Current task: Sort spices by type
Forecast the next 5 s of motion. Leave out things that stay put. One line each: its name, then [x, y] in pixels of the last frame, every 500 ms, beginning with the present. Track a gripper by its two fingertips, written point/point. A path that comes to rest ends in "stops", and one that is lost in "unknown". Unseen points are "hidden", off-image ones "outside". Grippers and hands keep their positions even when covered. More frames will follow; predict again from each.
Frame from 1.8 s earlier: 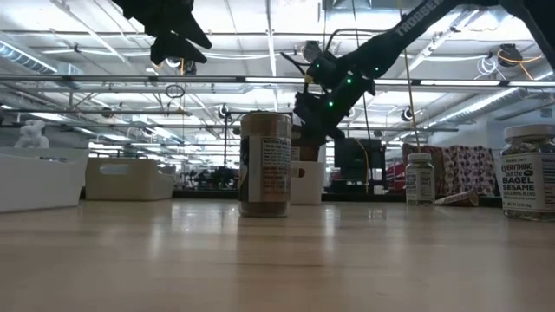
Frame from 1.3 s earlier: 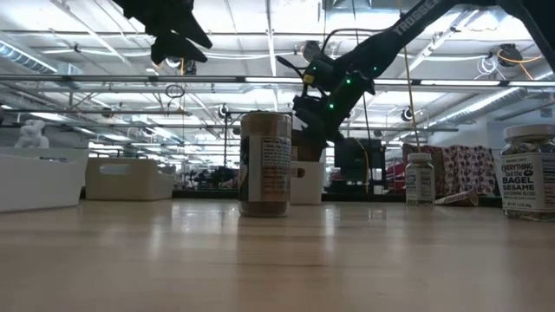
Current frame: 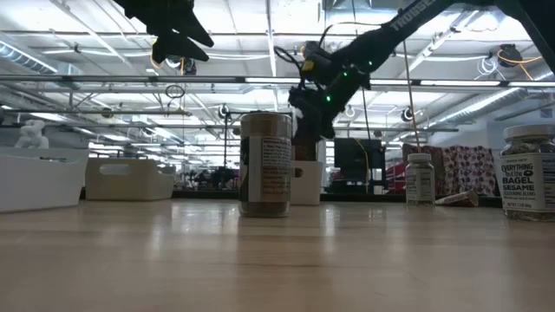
white-lidded bagel seasoning jar: [420, 179] [420, 179] [420, 179] [420, 179] [420, 179] [420, 179] [421, 179] [427, 179] [430, 179] stops
robot's left gripper: [209, 60]/[213, 46] [209, 60]/[213, 46] [220, 56]/[224, 42] [244, 65]/[248, 50] [245, 67]/[249, 51] [244, 68]/[248, 52] [243, 69]/[246, 54] [243, 69]/[246, 54] [243, 68]/[246, 53] [244, 65]/[246, 49] [244, 63]/[246, 47]
robot's right gripper: [291, 151]/[292, 152] [307, 115]/[308, 116] [370, 108]/[371, 109] [419, 149]/[423, 150] [414, 166]/[430, 169] [415, 183]/[437, 185] [416, 186]/[438, 188] [412, 180]/[436, 184] [408, 173]/[430, 176] [416, 175]/[436, 177] [428, 186]/[446, 185]

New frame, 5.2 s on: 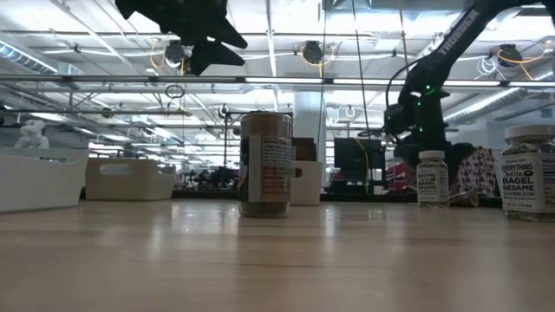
reddish-brown spice packet: [456, 199] [449, 200] [442, 200] [440, 200] [440, 200] [441, 200] [443, 198] [417, 174] [348, 115] [298, 64] [286, 51]
white-lidded bagel seasoning jar: [432, 179] [437, 179] [443, 179] stops
robot's left gripper: [244, 63]/[246, 47] [244, 64]/[247, 47] [244, 64]/[247, 47] [244, 64]/[246, 47] [244, 64]/[246, 47] [244, 64]/[246, 48] [244, 64]/[246, 48] [247, 60]/[249, 43] [258, 41]/[264, 23] [259, 43]/[267, 26] [275, 44]/[282, 27]
robot's right gripper: [431, 191]/[448, 190] [439, 201]/[450, 199] [440, 200]/[440, 200] [417, 179]/[419, 179] [427, 194]/[444, 192] [426, 202]/[445, 202] [436, 205]/[440, 204] [407, 177]/[407, 177] [342, 109]/[342, 109] [290, 58]/[290, 58] [279, 43]/[279, 43]

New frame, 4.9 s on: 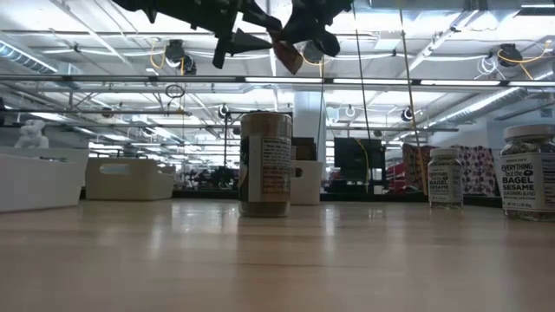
reddish-brown spice packet: [285, 51] [287, 50] [286, 50] [281, 47] [275, 44] [266, 48] [254, 79] [274, 94] [285, 120] [297, 146] [299, 161]
robot's left gripper: [274, 45]/[281, 27] [270, 36]/[277, 19] [272, 34]/[276, 23] [275, 24]/[275, 24] [269, 16]/[269, 16] [243, 25]/[243, 25] [244, 57]/[244, 57] [273, 72]/[273, 72] [289, 98]/[289, 98] [292, 125]/[292, 125] [291, 139]/[291, 139]
robot's right gripper: [280, 44]/[280, 44] [281, 46]/[281, 46] [279, 44]/[279, 44] [279, 44]/[279, 44] [278, 41]/[280, 44] [293, 49]/[294, 58] [308, 55]/[308, 65] [332, 33]/[333, 44] [341, 28]/[341, 41] [340, 30]/[340, 42] [337, 57]/[339, 68]

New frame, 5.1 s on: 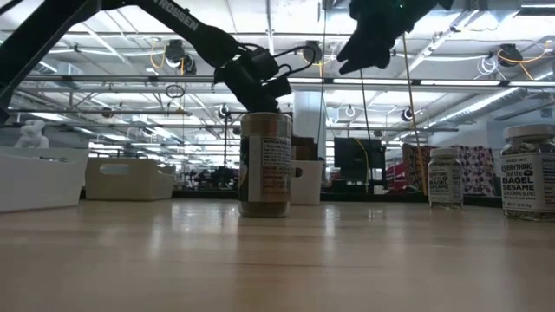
robot's left gripper: [289, 141]/[289, 141] [285, 146]/[285, 146] [280, 148]/[280, 148] [277, 103]/[278, 101] [228, 36]/[225, 25] outside outside outside outside outside outside
robot's right gripper: [338, 61]/[341, 72] [336, 61]/[339, 73] [336, 61]/[339, 73] [336, 61]/[339, 73] [331, 42]/[331, 58] [317, 15]/[309, 35] outside/[284, 6] outside outside outside outside

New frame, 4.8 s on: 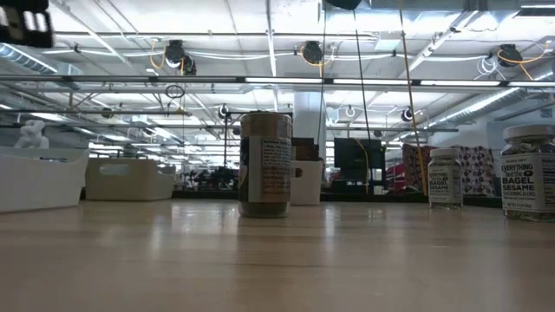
robot's left gripper: outside outside outside outside outside outside outside outside outside [136, 37]/[137, 37] [212, 44]/[212, 44]
robot's right gripper: outside outside/[294, 15] [337, 3]/[314, 34] [338, 8]/[313, 38] [335, 8]/[311, 38] [335, 8]/[311, 38] [336, 8]/[311, 38] [335, 9]/[311, 38] [342, 12]/[317, 41] outside outside

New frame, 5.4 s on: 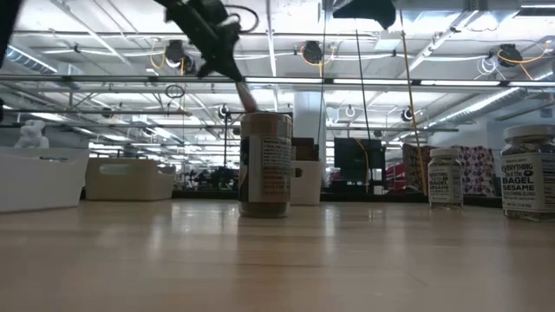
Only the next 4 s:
robot's left gripper: [242, 80]/[242, 80] [267, 99]/[267, 99] [268, 114]/[268, 114] [269, 131]/[269, 131] [267, 142]/[267, 142] [272, 146]/[272, 146] [275, 144]/[274, 145] [273, 139]/[273, 141] [288, 133]/[288, 134]
robot's right gripper: outside/[334, 15] [332, 14]/[339, 28] [336, 31]/[344, 42] [338, 35]/[345, 45] [339, 40]/[347, 49] [339, 40]/[347, 49] [340, 41]/[348, 50] stops

